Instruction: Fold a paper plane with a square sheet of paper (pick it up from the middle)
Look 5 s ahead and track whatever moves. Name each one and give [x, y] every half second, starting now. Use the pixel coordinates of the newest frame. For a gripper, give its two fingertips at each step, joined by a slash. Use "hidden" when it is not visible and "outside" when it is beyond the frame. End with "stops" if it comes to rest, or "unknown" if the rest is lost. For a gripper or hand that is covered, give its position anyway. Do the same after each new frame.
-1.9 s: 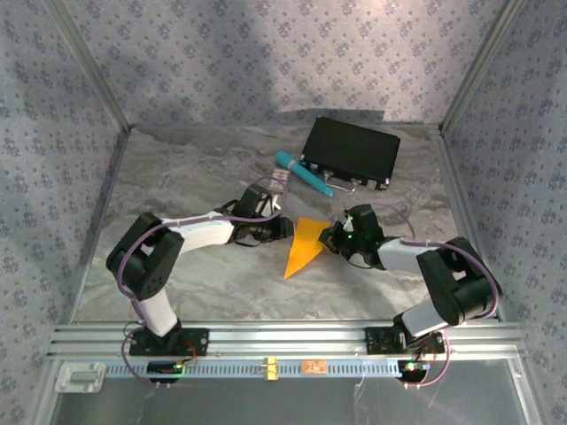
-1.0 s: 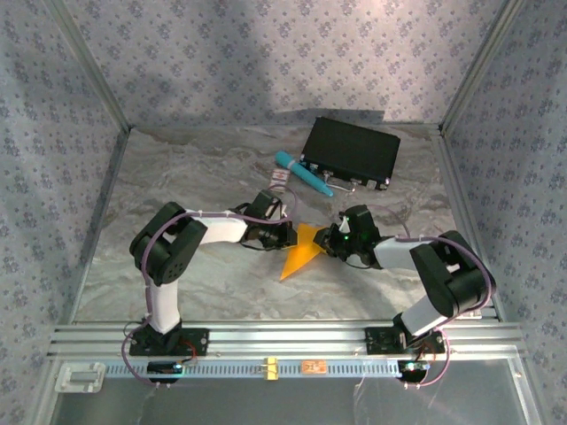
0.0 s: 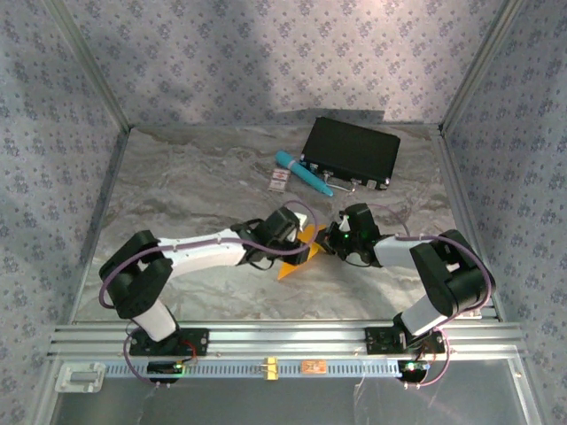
robot's left gripper: [296, 249]/[305, 253] [290, 265]/[299, 271] [291, 262]/[297, 266] [290, 262]/[295, 265] [289, 262]/[293, 264] [288, 262]/[292, 264] [290, 262]/[291, 263] [288, 263]/[289, 263] [292, 263]/[292, 263] [297, 263]/[297, 263] [301, 265]/[301, 265]
robot's right gripper: [313, 240]/[314, 241] [313, 238]/[313, 239] [313, 237]/[313, 237] [313, 237]/[313, 237] [313, 237]/[313, 237] [313, 237]/[313, 237] [313, 234]/[317, 239] [324, 229]/[332, 238] [326, 233]/[333, 241] [324, 233]/[331, 239] [320, 232]/[326, 237]

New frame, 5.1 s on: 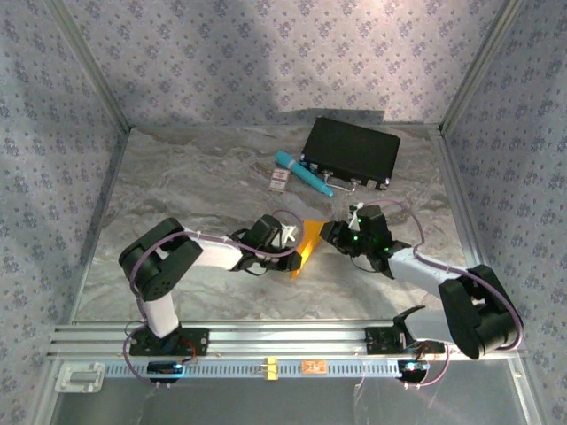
robot's right gripper: [320, 232]/[325, 236] [313, 242]/[316, 243] [307, 243]/[309, 244] stops

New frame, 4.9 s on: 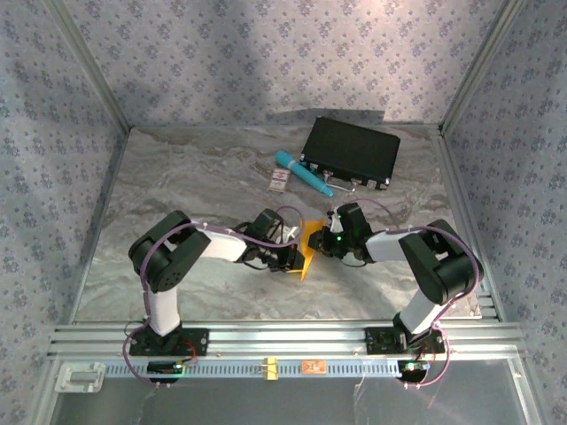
robot's left gripper: [305, 269]/[306, 269] [305, 271]/[306, 270] [304, 272]/[305, 272] [303, 274]/[304, 274] [303, 275]/[303, 275] [302, 277]/[303, 277] [299, 282]/[301, 282] [296, 264]/[298, 264] [309, 255]/[310, 255] [312, 260]/[312, 260] [306, 268]/[307, 268]

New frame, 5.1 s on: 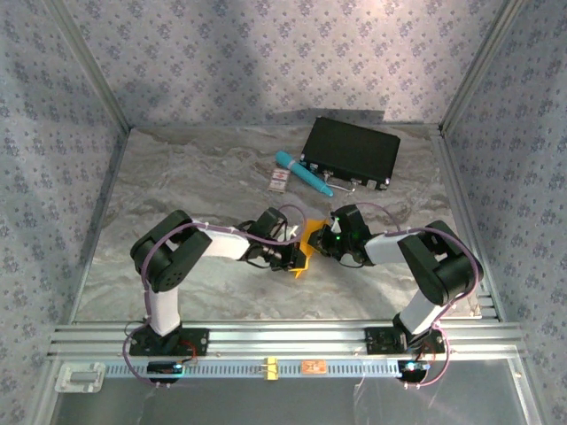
robot's left gripper: [307, 268]/[307, 268] [305, 274]/[306, 274] [300, 284]/[300, 284] [302, 265]/[302, 265] [311, 256]/[312, 256] [307, 259]/[307, 259] [302, 263]/[302, 263] stops
robot's right gripper: [308, 243]/[309, 244] [308, 243]/[310, 244] [308, 243]/[310, 244] [308, 243]/[310, 244] [308, 243]/[310, 244] [307, 242]/[310, 244] [317, 233]/[320, 235] [302, 242]/[305, 242] [311, 237]/[313, 238] [323, 225]/[326, 226] [327, 211]/[331, 212]

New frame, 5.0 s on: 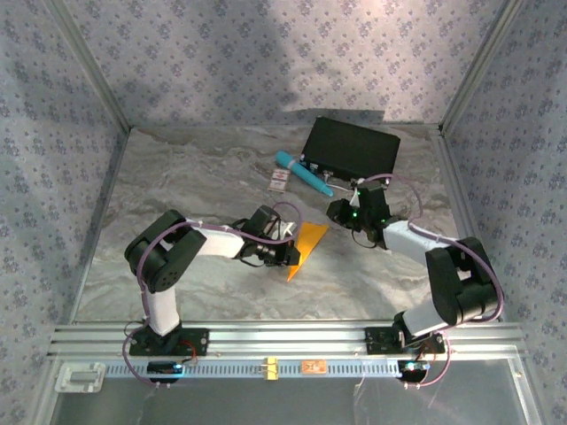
robot's left gripper: [300, 264]/[300, 264] [300, 264]/[300, 264] [295, 269]/[295, 269] [296, 264]/[296, 264] [308, 256]/[308, 256] [304, 261]/[304, 261] [293, 272]/[293, 272] [285, 280]/[285, 280] [294, 247]/[294, 247] [302, 248]/[302, 248] [301, 255]/[301, 255]
robot's right gripper: [328, 210]/[331, 212] [309, 240]/[309, 240] stops

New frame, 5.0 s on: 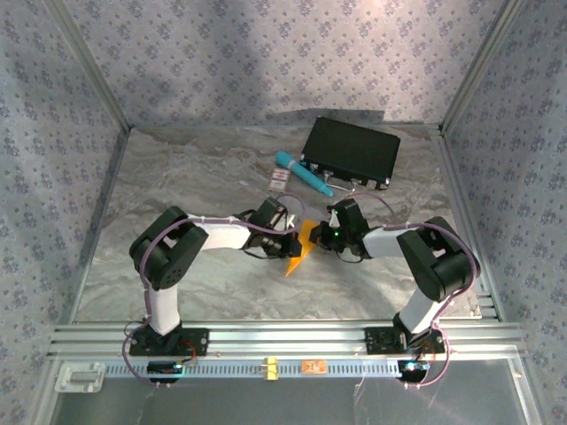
robot's left gripper: [301, 255]/[301, 255] [301, 256]/[301, 256] [302, 256]/[302, 256] [302, 255]/[302, 255] [302, 256]/[302, 255] [302, 255]/[302, 255] [302, 255]/[302, 255] [297, 261]/[297, 261] [296, 267]/[297, 267] stops
robot's right gripper: [310, 238]/[311, 238] [306, 242]/[307, 242] [307, 248]/[308, 248] [309, 242]/[309, 242] [323, 232]/[324, 232] [330, 220]/[331, 221] [310, 242]/[311, 242] [312, 243]/[312, 243] [309, 241]/[310, 241] [305, 252]/[305, 252] [302, 251]/[302, 252]

